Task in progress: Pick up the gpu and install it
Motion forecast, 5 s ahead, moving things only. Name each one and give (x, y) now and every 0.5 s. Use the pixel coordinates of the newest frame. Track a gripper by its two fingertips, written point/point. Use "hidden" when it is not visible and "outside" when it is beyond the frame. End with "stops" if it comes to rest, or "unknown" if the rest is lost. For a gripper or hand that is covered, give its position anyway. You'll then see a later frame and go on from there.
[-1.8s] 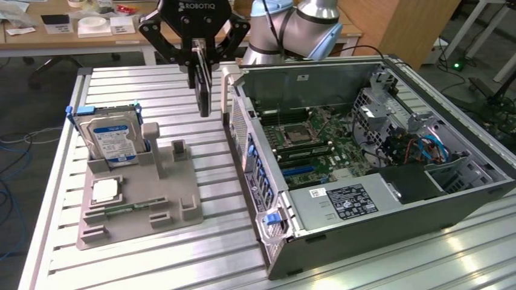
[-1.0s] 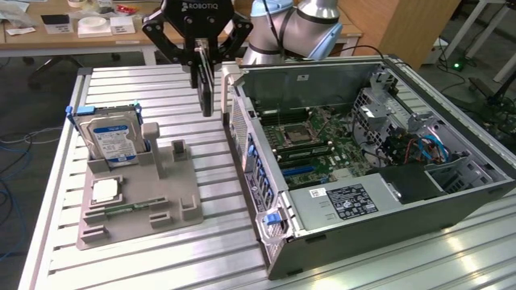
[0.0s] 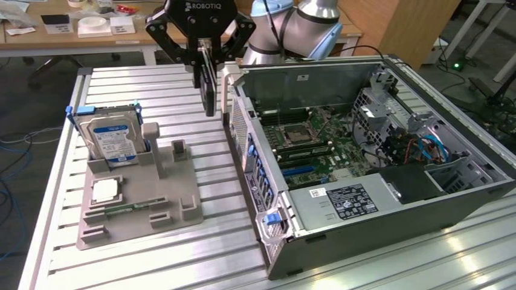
black graphics card: (209, 83) (210, 83) (211, 83) (213, 83) (214, 83) (217, 83) (219, 82) (221, 82) (223, 82) stops
gripper: (211, 84)/(198, 84) (212, 84)/(200, 84) (214, 83)/(201, 84) (215, 83)/(202, 84) (216, 83)/(204, 84) (218, 83)/(206, 84) (220, 83)/(207, 84) (221, 83)/(209, 84) (224, 83)/(211, 84) stops

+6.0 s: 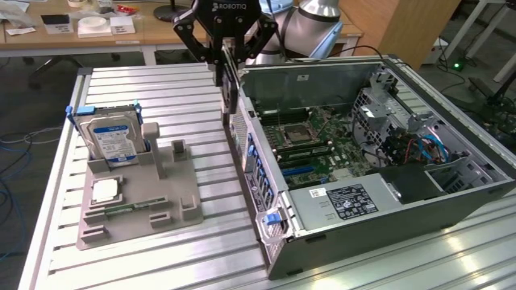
black graphics card: (231, 82) (233, 82) (234, 81) (236, 81) (238, 81) (240, 81) (242, 81) (243, 81) (245, 81) stops
gripper: (231, 82)/(218, 83) (232, 82)/(220, 83) (234, 82)/(222, 83) (236, 82)/(224, 83) (237, 82)/(225, 83) (239, 82)/(227, 82) (240, 82)/(228, 82) (242, 81)/(230, 82) (244, 81)/(232, 82) stops

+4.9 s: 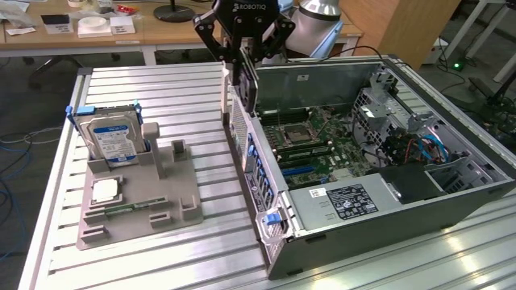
black graphics card: (248, 81) (250, 81) (251, 81) (252, 81) (254, 81) (255, 81) (256, 81) (258, 80) (260, 80) stops
gripper: (246, 81)/(235, 82) (247, 81)/(236, 82) (248, 81)/(237, 82) (250, 81)/(238, 82) (251, 81)/(239, 82) (252, 81)/(240, 82) (253, 81)/(242, 81) (255, 81)/(243, 81) (256, 81)/(244, 81) stops

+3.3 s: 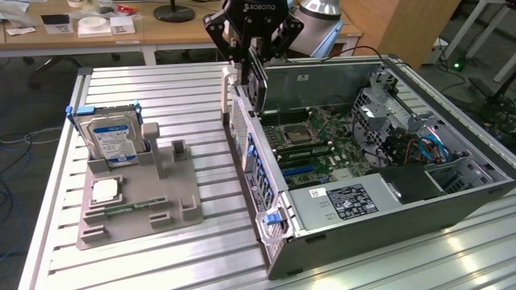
black graphics card: (257, 81) (259, 80) (261, 80) (263, 80) (265, 80) (268, 80) (270, 80) (272, 80) (275, 79) (277, 79) (280, 79)
gripper: (254, 81)/(243, 81) (255, 81)/(244, 81) (257, 80)/(245, 81) (259, 80)/(247, 81) (261, 80)/(250, 81) (264, 80)/(252, 81) (266, 80)/(255, 81) (268, 80)/(257, 80) (271, 80)/(259, 80) (273, 79)/(262, 80) (275, 79)/(264, 80)

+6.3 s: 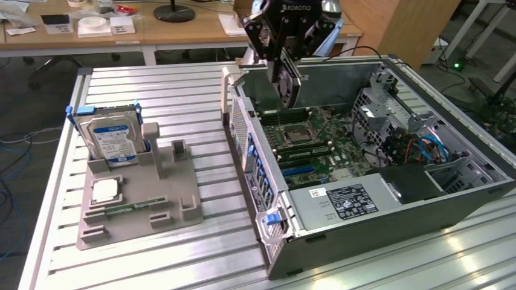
black graphics card: (288, 79) (291, 78) (293, 78) (295, 78) (297, 78) (299, 78) (300, 78) (301, 78) stops
gripper: (283, 79)/(272, 79) (286, 79)/(275, 79) (287, 78)/(277, 79) (289, 78)/(279, 79) (292, 78)/(281, 79) (293, 78)/(283, 79) (294, 78)/(284, 79) stops

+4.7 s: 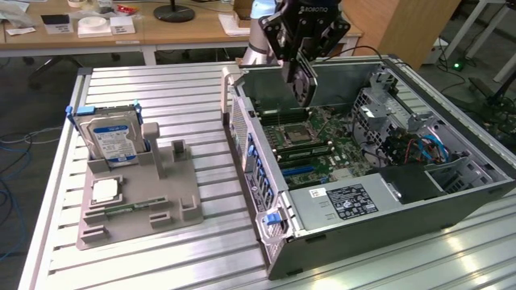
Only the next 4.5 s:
black graphics card: (304, 78) (305, 78) (307, 78) (309, 78) (310, 79) (314, 79) (319, 79) (324, 79) (330, 79) (335, 78)
gripper: (297, 78)/(287, 79) (299, 78)/(288, 79) (300, 78)/(290, 79) (302, 78)/(291, 79) (303, 78)/(293, 79) (306, 79)/(296, 79) (310, 79)/(300, 79) (315, 78)/(305, 79) (321, 78)/(311, 78) (325, 78)/(315, 78)

